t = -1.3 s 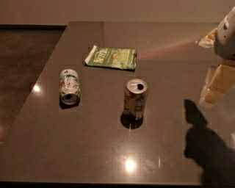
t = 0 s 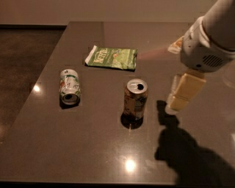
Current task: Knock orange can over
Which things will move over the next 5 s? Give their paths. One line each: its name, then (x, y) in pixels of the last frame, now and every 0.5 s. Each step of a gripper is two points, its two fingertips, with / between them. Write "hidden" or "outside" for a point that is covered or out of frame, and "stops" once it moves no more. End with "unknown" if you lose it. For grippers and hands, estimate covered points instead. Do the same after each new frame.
orange can: (135, 100) (135, 100) (135, 100) (135, 100) (135, 100) (135, 100) (135, 99) (140, 91) (148, 84) (151, 83) (152, 83)
robot gripper: (170, 112)/(169, 50) (159, 114)/(161, 54) (147, 116)/(152, 58) (138, 118)/(144, 63) (133, 118)/(139, 68) (129, 113)/(133, 78) (127, 105)/(131, 83) (133, 97)/(135, 75) (142, 91)/(142, 70) (144, 89)/(144, 69) (146, 88)/(146, 69)

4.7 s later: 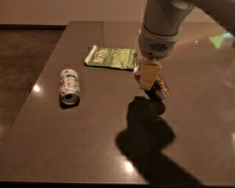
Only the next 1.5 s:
orange can: (152, 83) (152, 82) (152, 82) (131, 86)
robot gripper: (145, 88)/(145, 69) (146, 88)/(146, 69) (146, 88)/(145, 68) (144, 100)/(143, 59)

